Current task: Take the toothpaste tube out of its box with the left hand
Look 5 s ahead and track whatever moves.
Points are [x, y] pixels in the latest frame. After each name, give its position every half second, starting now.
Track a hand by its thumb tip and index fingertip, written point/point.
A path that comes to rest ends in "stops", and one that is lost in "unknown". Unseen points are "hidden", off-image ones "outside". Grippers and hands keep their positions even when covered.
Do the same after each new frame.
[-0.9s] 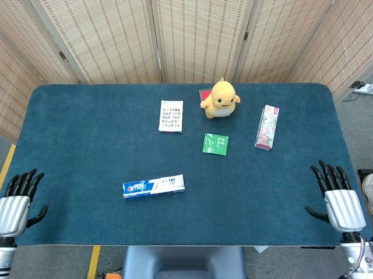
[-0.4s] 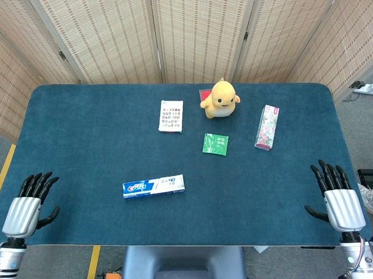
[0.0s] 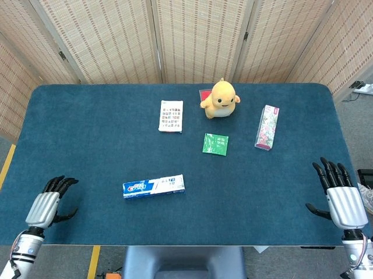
blue and white toothpaste box: [154, 187] [154, 187] [154, 187] [154, 187] [154, 186] [156, 186] [149, 181] [135, 173] [123, 168] [105, 161] [81, 153]
left robot hand: [77, 209]/[78, 181] [102, 206]/[101, 179] [119, 204]/[119, 179] [125, 201]/[124, 179] [128, 200]/[127, 180] [129, 199]/[128, 181] [123, 194]/[121, 176] [108, 186]/[107, 167] [95, 179]/[97, 159] [76, 171]/[80, 151] [51, 167]/[53, 146]
right robot hand: [307, 205]/[314, 163] [312, 202]/[322, 161] [323, 201]/[340, 159] [323, 203]/[341, 161] [323, 203]/[341, 162] [323, 203]/[340, 162] [322, 203]/[338, 162] [320, 203]/[335, 162] [316, 204]/[329, 162] [314, 204]/[325, 163] [314, 205]/[325, 163]

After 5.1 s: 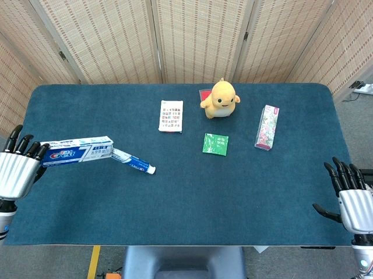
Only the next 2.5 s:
blue and white toothpaste box: [76, 151] [84, 158] [115, 169] [139, 178] [143, 179] [143, 178]
left robot hand: [46, 167]/[48, 145] [52, 174]/[52, 152] [81, 182]/[79, 157] [104, 187]/[102, 152] [82, 187]/[79, 149] [52, 203]/[39, 166]
right robot hand: [314, 205]/[325, 163] [313, 204]/[325, 163] [314, 204]/[326, 163] [315, 205]/[327, 163] [313, 205]/[325, 163] [308, 206]/[316, 164]

